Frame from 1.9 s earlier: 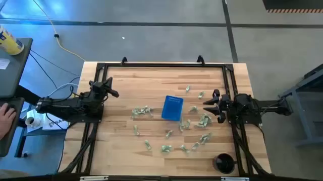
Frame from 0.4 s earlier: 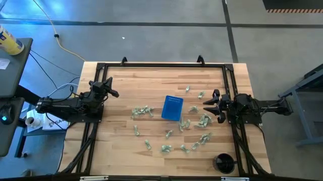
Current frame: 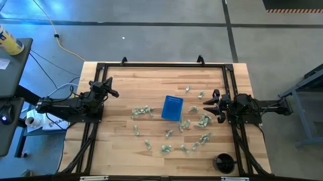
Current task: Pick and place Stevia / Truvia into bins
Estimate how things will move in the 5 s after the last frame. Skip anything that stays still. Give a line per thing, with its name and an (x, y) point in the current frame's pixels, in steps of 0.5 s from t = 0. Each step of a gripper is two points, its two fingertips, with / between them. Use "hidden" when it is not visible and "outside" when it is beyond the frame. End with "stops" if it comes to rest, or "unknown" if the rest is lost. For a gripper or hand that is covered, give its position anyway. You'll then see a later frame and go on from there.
robot's left gripper: (111, 77)/(112, 78) (111, 77)/(112, 78) (112, 77)/(113, 78) (121, 83)/(121, 83) (122, 85)/(122, 85) (121, 84)/(121, 83) stops
robot's right gripper: (203, 108)/(202, 104) (203, 108)/(202, 104) (203, 108)/(202, 104) (203, 108)/(202, 104) (203, 108)/(202, 104) (208, 90)/(208, 88) (211, 83)/(210, 83) (200, 93)/(202, 94) (203, 96)/(207, 97) (197, 93)/(204, 96) (200, 95)/(204, 97)

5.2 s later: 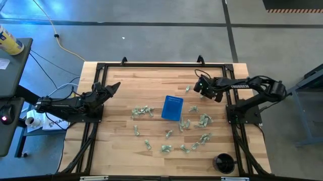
green sweetener packet: (202, 96) hidden hidden (171, 103) (171, 103) (171, 103) (171, 103) hidden hidden (171, 103) (171, 103)
green sweetener packet: (188, 89) (188, 89) hidden (188, 89) (189, 89) (191, 89) (189, 89) hidden hidden (171, 105) (171, 105)
robot's right gripper: (203, 96)/(204, 96) (183, 85)/(183, 85) (171, 103)/(172, 101) (187, 90)/(193, 87) (184, 88)/(190, 87) (187, 90)/(192, 90) (187, 91)/(187, 91) (172, 103)/(172, 103) (177, 104)/(181, 97) (195, 111)/(198, 103) (193, 112)/(195, 106)

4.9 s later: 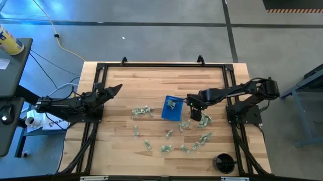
robot's left gripper: (121, 85)/(122, 85) (121, 85)/(122, 84) (120, 84)/(121, 84) (120, 84)/(121, 83) (120, 84)/(121, 83) (122, 86)/(123, 86) (125, 90)/(126, 90) (127, 101)/(130, 102) (129, 113)/(135, 116) (130, 112)/(136, 116) (134, 115)/(136, 116)
robot's right gripper: (193, 112)/(196, 106) (193, 108)/(195, 105) (194, 108)/(195, 105) (194, 110)/(194, 109) (177, 98)/(177, 98) (172, 109)/(173, 106) (180, 102)/(183, 95) (194, 110)/(198, 103) (200, 115)/(203, 108) (201, 112)/(204, 105) (201, 111)/(204, 104)

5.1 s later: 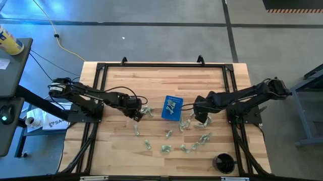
green sweetener packet: (193, 113) (193, 113) (193, 113) (193, 113) hidden hidden hidden hidden hidden hidden (176, 110)
green sweetener packet: (134, 115) (138, 113) hidden (178, 110) (178, 110) (178, 110) (178, 110) (178, 110) hidden hidden (178, 110)
robot's left gripper: (135, 116)/(135, 116) (158, 100)/(159, 100) (171, 105)/(173, 107) (157, 108)/(161, 114) (139, 115)/(144, 119) (134, 117)/(140, 119) (133, 115)/(138, 118) (131, 116)/(137, 118) (132, 115)/(137, 118) (131, 119)/(137, 121) (132, 129)/(138, 129)
robot's right gripper: (201, 110)/(204, 104) (207, 103)/(210, 98) (209, 104)/(213, 98) (201, 112)/(201, 105) (200, 112)/(199, 105) (196, 117)/(193, 111) (194, 116)/(192, 111) (197, 113)/(197, 113) (175, 107)/(175, 106) (177, 105)/(177, 96) (190, 106)/(192, 96)

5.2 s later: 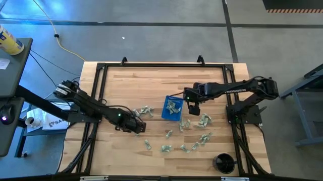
green sweetener packet: (136, 130) (136, 131) hidden hidden (176, 112) stops
robot's left gripper: (134, 130)/(140, 130) (135, 129)/(137, 129) (151, 110)/(151, 110) (171, 101)/(172, 101) (168, 105)/(172, 108) (148, 105)/(153, 111) (148, 105)/(152, 110) (148, 104)/(152, 108) (147, 103)/(151, 108) (138, 104)/(142, 109) (132, 112)/(136, 114)
robot's right gripper: (190, 106)/(192, 96) (190, 104)/(193, 94) (197, 96)/(201, 85) (200, 97)/(205, 87) (201, 103)/(206, 93) (209, 117)/(209, 107) (204, 116)/(207, 109) (206, 116)/(209, 112) (205, 119)/(207, 116) (199, 108)/(199, 108) (176, 104)/(176, 104)

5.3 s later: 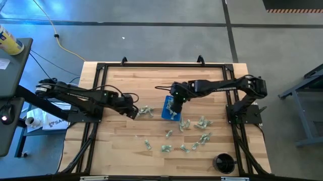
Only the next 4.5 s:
green sweetener packet: (136, 112) (136, 112) hidden hidden hidden (146, 110) (156, 109) (166, 109) (176, 108) (176, 108)
robot's left gripper: (131, 112)/(135, 114) (130, 111)/(135, 112) (133, 113)/(138, 113) (136, 112)/(142, 112) (137, 111)/(138, 112) (143, 104)/(143, 104) (169, 102)/(170, 103) (161, 105)/(165, 110) (146, 104)/(150, 110) (147, 103)/(151, 109)
robot's right gripper: (173, 102)/(174, 99) (181, 103)/(185, 95) (181, 102)/(186, 94) (182, 102)/(186, 94) (183, 98)/(187, 91) (190, 89)/(194, 83) (195, 93)/(199, 87) (202, 109)/(204, 102) (210, 136)/(210, 128) (211, 139)/(210, 132)

